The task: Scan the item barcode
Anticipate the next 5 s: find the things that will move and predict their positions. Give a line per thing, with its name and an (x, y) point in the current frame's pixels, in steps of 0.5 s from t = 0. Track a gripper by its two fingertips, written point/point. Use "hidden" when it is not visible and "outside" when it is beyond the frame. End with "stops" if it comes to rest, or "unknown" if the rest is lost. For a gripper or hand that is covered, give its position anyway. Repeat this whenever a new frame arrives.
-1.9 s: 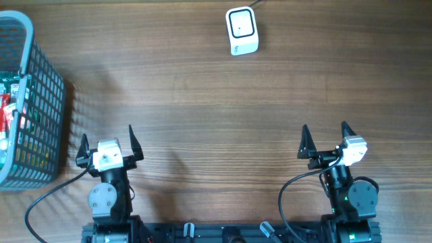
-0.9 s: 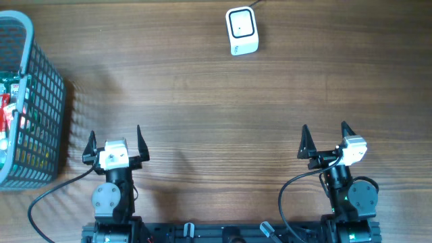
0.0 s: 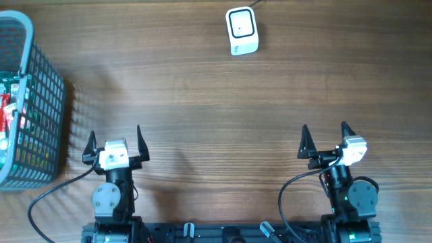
left gripper: (92, 130)/(138, 125) (92, 130)/(138, 125) (100, 124)/(146, 123) (84, 117)/(136, 117) (96, 23)/(111, 54) outside outside (0, 95)/(15, 104) (4, 103)/(18, 115) (7, 103)/(18, 120) (10, 99)/(19, 121)

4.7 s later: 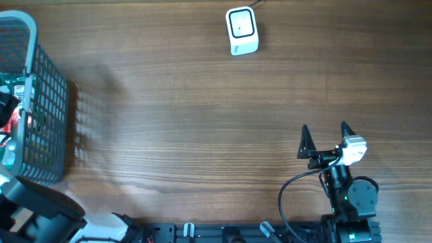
pink tissue pack: (20, 116) (20, 116) (20, 116) hidden (11, 49) (109, 56) hidden hidden hidden hidden (259, 114)
green-lidded jar: (33, 120) (32, 120) (32, 120) hidden hidden (134, 69) (208, 101) (239, 116) (254, 126) (254, 124) (254, 122)
left gripper: (8, 99)/(19, 118) (11, 100)/(19, 123) (13, 101)/(19, 127) (10, 84)/(15, 108) (1, 36)/(8, 62) (108, 44)/(112, 77) (210, 80)/(209, 107) (244, 97)/(240, 122) (262, 108)/(255, 134) outside outside

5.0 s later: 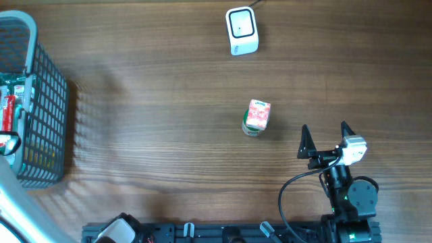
yellow bottle with silver cap: (32, 153) (32, 153) (32, 153) (32, 153) (32, 153) (22, 138) hidden hidden hidden (220, 74) (223, 89)
left gripper: outside outside outside (9, 136)/(18, 150) (11, 138)/(18, 150) (4, 125)/(11, 138) outside outside outside (216, 62)/(228, 69) (217, 78)/(230, 85)

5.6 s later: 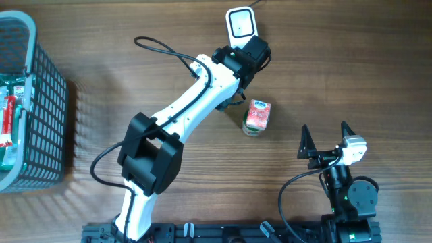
large green 3M package: (16, 120) (16, 120) (16, 120) (16, 120) (16, 120) (16, 120) (16, 120) (16, 120) (36, 116) (98, 109) (161, 101)
red stick sachet: (7, 120) (7, 120) (7, 120) (7, 120) (7, 120) (7, 120) (7, 120) (7, 117) (27, 109) (88, 95) (150, 81)
left gripper: (216, 84)/(230, 90) (141, 39)/(159, 47) (81, 3)/(103, 12) outside (0, 103)/(12, 110) (0, 112)/(17, 114) (1, 116)/(18, 117) (4, 117)/(17, 118) (29, 114)/(36, 115) (94, 104)/(99, 109) (159, 93)/(162, 103)

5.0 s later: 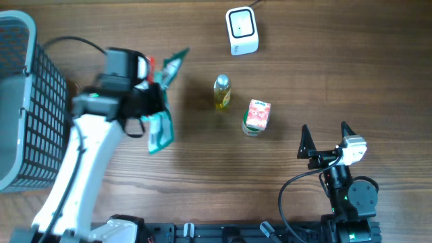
large green 3M package: (161, 101) (167, 120) (156, 122) stops
red stick sachet: (150, 81) hidden (186, 115) (190, 116) stops
left gripper: (159, 93)/(162, 103) (170, 111)/(172, 119) (181, 103)/(184, 123) (161, 94)/(166, 114) (135, 68)/(146, 87) (124, 68)/(136, 88) (113, 68)/(126, 89) (102, 68)/(115, 90) stops
right gripper: (305, 124)/(344, 122) (305, 124)/(344, 122) (305, 124)/(344, 122) (305, 124)/(344, 122) (305, 124)/(344, 122) (305, 124)/(344, 122) (305, 124)/(344, 122) (305, 124)/(344, 122) (298, 126)/(324, 125) (297, 120)/(305, 112) (282, 115)/(280, 106)

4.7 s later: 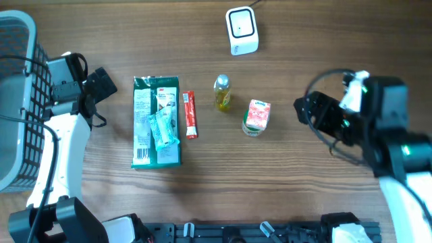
pink tissue pack: (259, 114) (259, 114) (259, 114) (259, 114) (244, 112) (242, 115) (247, 125) (248, 128) (246, 120) (259, 109) (266, 38)
right gripper: (298, 116)/(296, 102) (271, 114)/(270, 109) (259, 115)/(259, 111) (261, 119)/(260, 115) (250, 116)/(249, 112) (249, 117)/(248, 114) (256, 126)/(254, 123) (257, 128)/(256, 126) (254, 122)/(253, 120) (267, 114)/(265, 111) (269, 43)/(268, 38)

